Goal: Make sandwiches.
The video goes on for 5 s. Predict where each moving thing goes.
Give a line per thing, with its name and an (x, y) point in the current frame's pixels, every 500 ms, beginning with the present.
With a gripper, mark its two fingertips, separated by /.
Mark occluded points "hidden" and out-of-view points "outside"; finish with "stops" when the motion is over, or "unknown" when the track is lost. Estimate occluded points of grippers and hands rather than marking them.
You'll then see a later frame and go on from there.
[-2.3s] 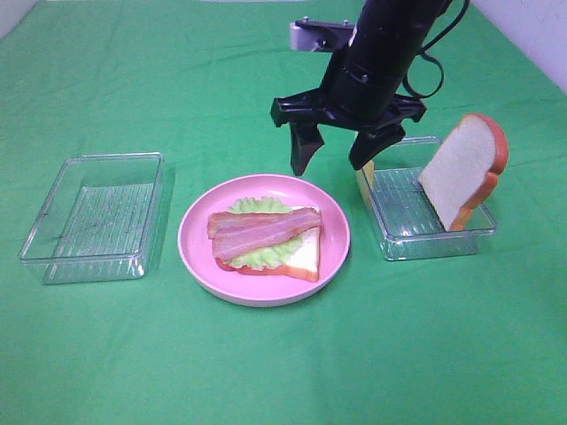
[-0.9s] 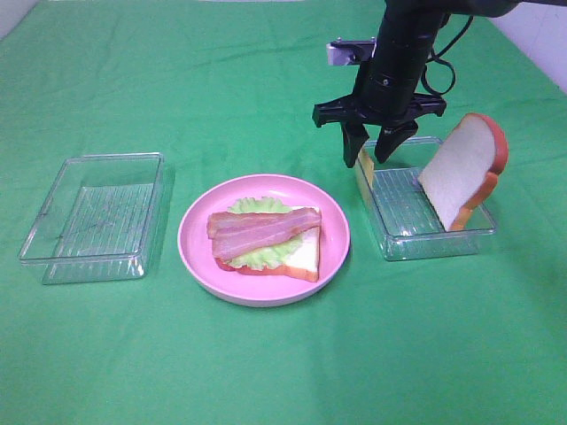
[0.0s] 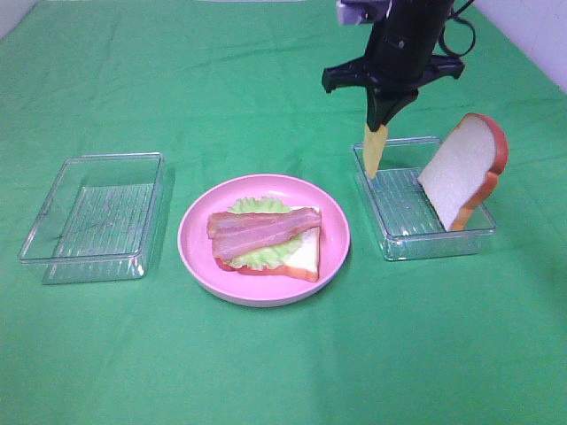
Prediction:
yellow cheese slice: (374, 148) (305, 178) (246, 206) (257, 217) (268, 228) stops
white bread slice: (463, 172) (463, 172) (463, 172) (463, 172) (463, 172) (463, 172) (463, 172) (463, 172) (463, 172) (435, 127) (363, 119)
black robot gripper: (372, 131)/(377, 130) (304, 161)/(310, 163) (248, 187)/(256, 189) (273, 178)/(296, 176) (299, 170)/(337, 163) (374, 142)/(424, 139) (468, 108)/(528, 112) (457, 137)/(515, 145) (472, 146)/(501, 143) (453, 101)/(476, 101) (389, 94)/(408, 103)

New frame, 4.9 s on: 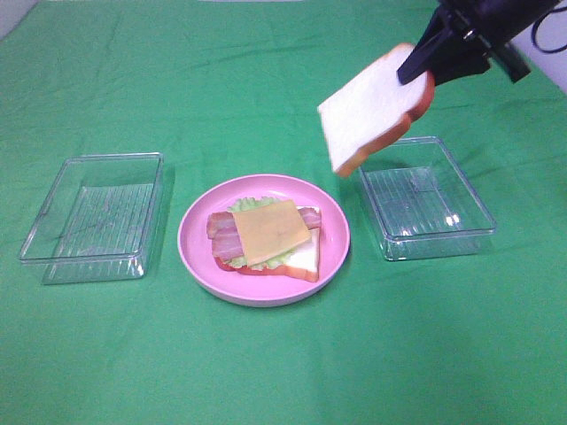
white bread slice: (376, 109) (327, 149) (279, 189) (248, 217) (253, 221) (257, 225) stops
black robot gripper: (401, 82)/(421, 91) (353, 125)/(371, 135) (306, 167)/(322, 180) (289, 193)/(311, 204) (336, 184)/(378, 190) (383, 176)/(446, 176) outside outside outside outside outside

